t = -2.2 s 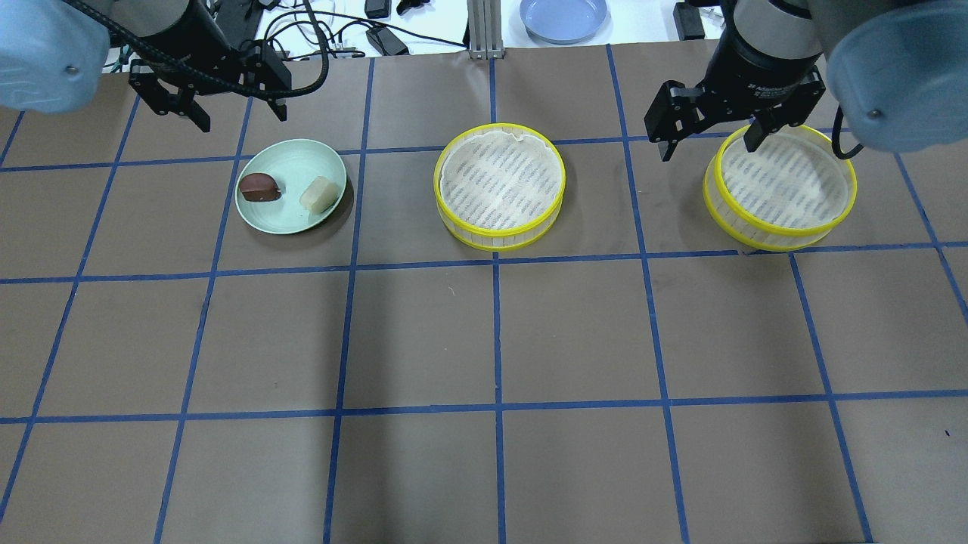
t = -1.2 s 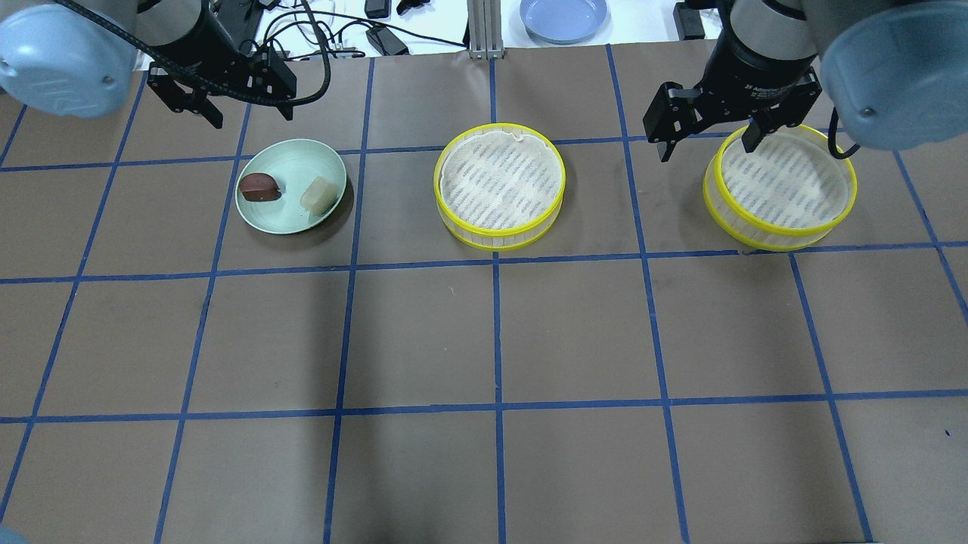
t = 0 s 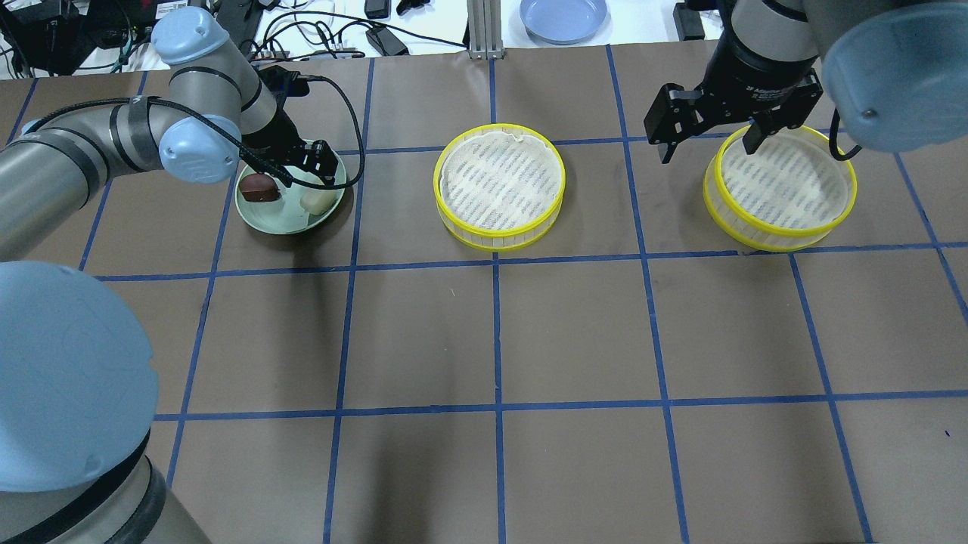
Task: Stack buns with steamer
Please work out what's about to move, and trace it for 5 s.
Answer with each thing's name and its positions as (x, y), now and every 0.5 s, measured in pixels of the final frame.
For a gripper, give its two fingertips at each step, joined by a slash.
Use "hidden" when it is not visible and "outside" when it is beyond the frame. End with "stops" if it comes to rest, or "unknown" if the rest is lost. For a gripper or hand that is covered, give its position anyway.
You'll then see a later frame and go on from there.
white bun: (319, 195) (315, 192) (330, 158) (400, 124) (461, 140) (479, 164) stops
yellow steamer basket: (780, 186) (780, 186) (780, 186) (780, 186) (780, 186) (780, 186) (780, 186) (782, 187) (784, 188) (773, 180) (737, 157)
robot's left gripper: (293, 186)/(333, 187) (306, 194)/(322, 194) (308, 156)/(311, 156) (391, 120)/(393, 119) (468, 145)/(470, 144) (462, 175)/(482, 159) (400, 143)/(446, 115) (269, 128)/(323, 126) (237, 156)/(286, 165) (237, 174)/(282, 186) (246, 186)/(283, 196)
robot's right gripper: (666, 156)/(743, 148) (666, 156)/(743, 148) (666, 156)/(743, 149) (668, 155)/(745, 148) (688, 150)/(764, 140) (794, 144)/(861, 130) (850, 146)/(906, 128) (838, 160)/(888, 144) (832, 168)/(862, 158) (842, 158)/(847, 157) (767, 124)/(771, 123)

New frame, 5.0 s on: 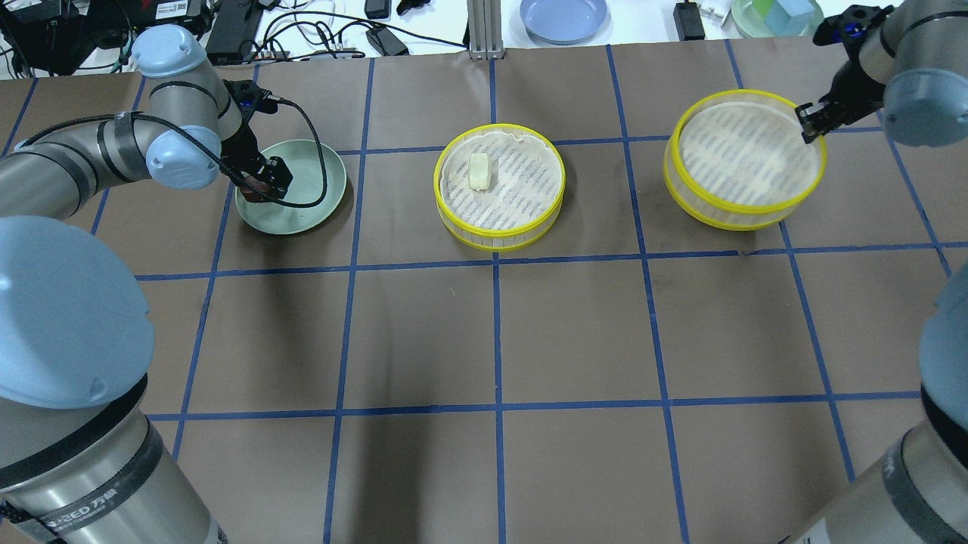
brown bun: (259, 187) (258, 184) (253, 162) (260, 149) (306, 125) (349, 122) (395, 120) (431, 129) (458, 144) (459, 163) (457, 166)
yellow steamer basket: (746, 159) (564, 126) (509, 147) (505, 157) (497, 162) stops
robot's left gripper: (245, 185)/(284, 196) (255, 183)/(268, 186) (251, 159)/(260, 160) (268, 135)/(275, 134) (304, 118)/(311, 115) (347, 119)/(353, 115) (395, 117)/(402, 112) (449, 127)/(455, 120) (451, 141)/(478, 110) (443, 137)/(483, 93) (389, 130)/(440, 100)
robot's right gripper: (773, 126)/(778, 125) (629, 116)/(635, 116) (581, 147)/(586, 148) (572, 162)/(576, 162) (566, 165)/(571, 166) (566, 166)/(571, 167) (559, 158)/(579, 161) (567, 135)/(628, 134) (624, 123)/(694, 109) (636, 144)/(709, 129) (645, 165)/(721, 151)

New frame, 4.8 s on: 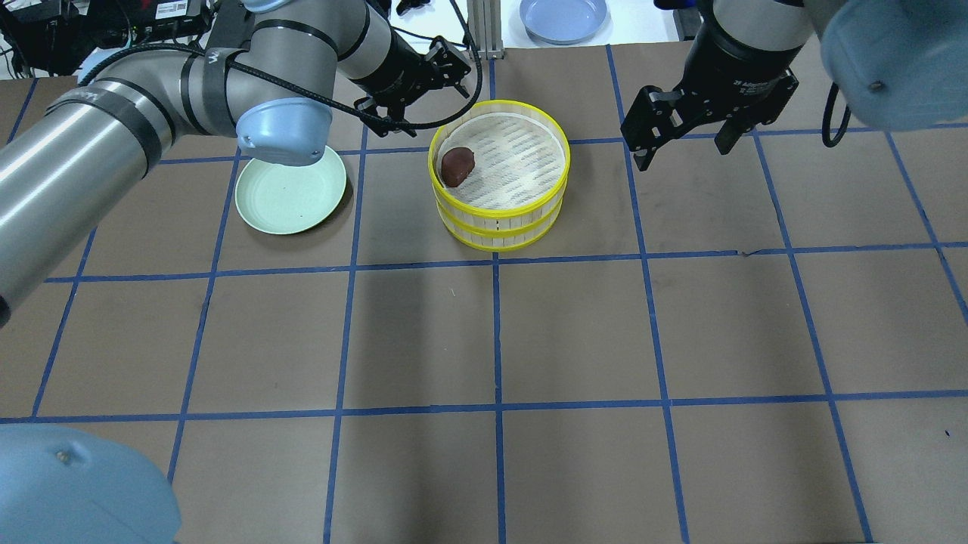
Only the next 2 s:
robot's left gripper: (417, 130)/(464, 94) (290, 122)/(352, 110) (192, 139)/(264, 131) (176, 153)/(252, 143) (175, 155)/(251, 145)
robot's right gripper: (642, 163)/(716, 148) (648, 160)/(727, 152) (654, 157)/(736, 156) (658, 161)/(740, 160) (662, 160)/(745, 158)

